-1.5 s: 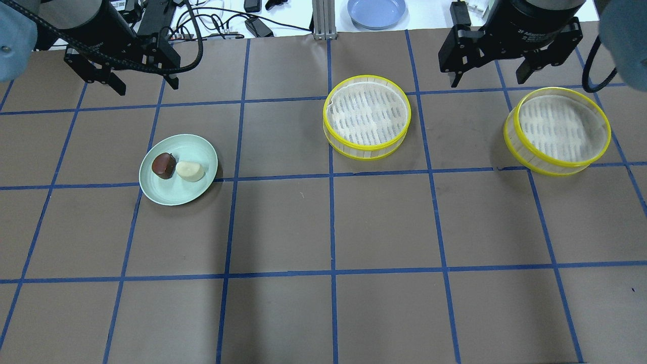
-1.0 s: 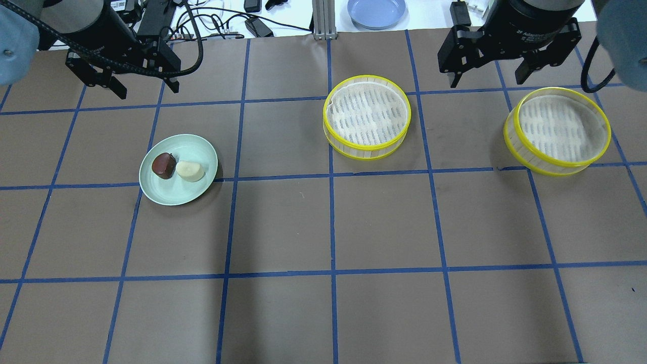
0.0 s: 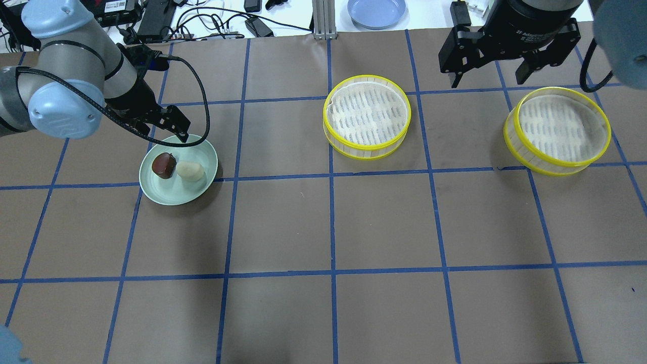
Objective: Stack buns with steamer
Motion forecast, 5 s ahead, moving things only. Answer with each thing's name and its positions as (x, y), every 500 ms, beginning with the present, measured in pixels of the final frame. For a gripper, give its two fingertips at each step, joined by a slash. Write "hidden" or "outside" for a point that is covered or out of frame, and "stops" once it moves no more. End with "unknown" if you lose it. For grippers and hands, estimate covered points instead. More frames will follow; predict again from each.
white bun: (190, 171) (190, 171) (190, 171) (190, 171) (195, 168) (206, 136) (263, 107) (310, 101) (345, 115) (348, 119) (346, 120)
robot's left gripper: (150, 134)/(185, 139) (158, 152)/(193, 148) (167, 168)/(199, 152) (177, 178)/(204, 158) (188, 174)/(198, 167) (199, 138)/(204, 135) (258, 101)/(260, 98) (319, 98)/(321, 95) (346, 113)/(348, 111) (341, 121)/(357, 102) (338, 114)/(359, 85)
robot's right gripper: (455, 82)/(515, 80) (455, 83)/(515, 80) (456, 83)/(516, 80) (458, 83)/(517, 79) (458, 83)/(518, 78) (464, 86)/(523, 80) (478, 81)/(537, 72) (569, 61)/(628, 52) (620, 80)/outside (606, 92)/(645, 84) (591, 114)/(625, 107)

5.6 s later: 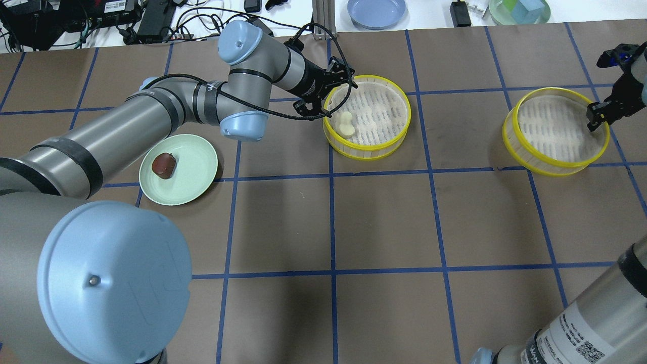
brown bun: (164, 165) (164, 165) (164, 165) (164, 165) (164, 165) (167, 166) (169, 165) (163, 159) (165, 142) (186, 126) (196, 111)
yellow-rimmed steamer basket: (556, 131) (561, 131) (552, 113) (490, 93) (420, 81) (377, 86) (363, 94) (365, 97) (368, 99) stops
robot's left gripper: (331, 113)/(355, 86) (289, 97)/(316, 73) (208, 94)/(241, 80) (141, 131)/(174, 131) (136, 156)/(163, 162) (156, 161)/(181, 166) (158, 163)/(182, 167) (163, 161)/(170, 162) (165, 142)/(170, 142) (188, 126)/(192, 125) (198, 110)/(201, 108)
robot's right gripper: (591, 128)/(605, 125) (601, 127)/(605, 126) (605, 104)/(609, 104) (544, 82)/(548, 82) (461, 83)/(465, 83) (421, 91)/(425, 92) (406, 101)/(409, 101) (408, 103)/(412, 103) (411, 105)/(415, 106) stops

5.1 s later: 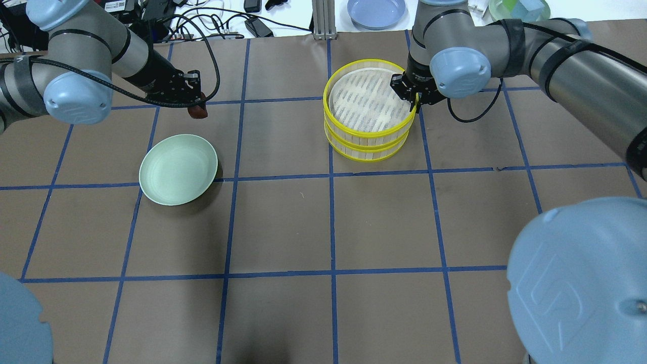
brown bun: (197, 109) (219, 98) (251, 97) (307, 89) (343, 96) (360, 87) (380, 85) (380, 87) (376, 91) stops
robot's left gripper: (199, 108)/(203, 106) (220, 97)/(224, 96) (251, 96)/(254, 93) (308, 83)/(312, 80) (343, 96)/(346, 92) (344, 107)/(362, 82) (340, 104)/(363, 72) (296, 91)/(326, 65) (203, 95)/(243, 84) (130, 105)/(180, 101) (114, 115)/(166, 109)
robot's right gripper: (414, 109)/(417, 110) (414, 110)/(418, 111) (412, 99)/(431, 103) (423, 84)/(471, 85) (432, 85)/(485, 80) (435, 86)/(489, 79) (436, 80)/(491, 74) stops

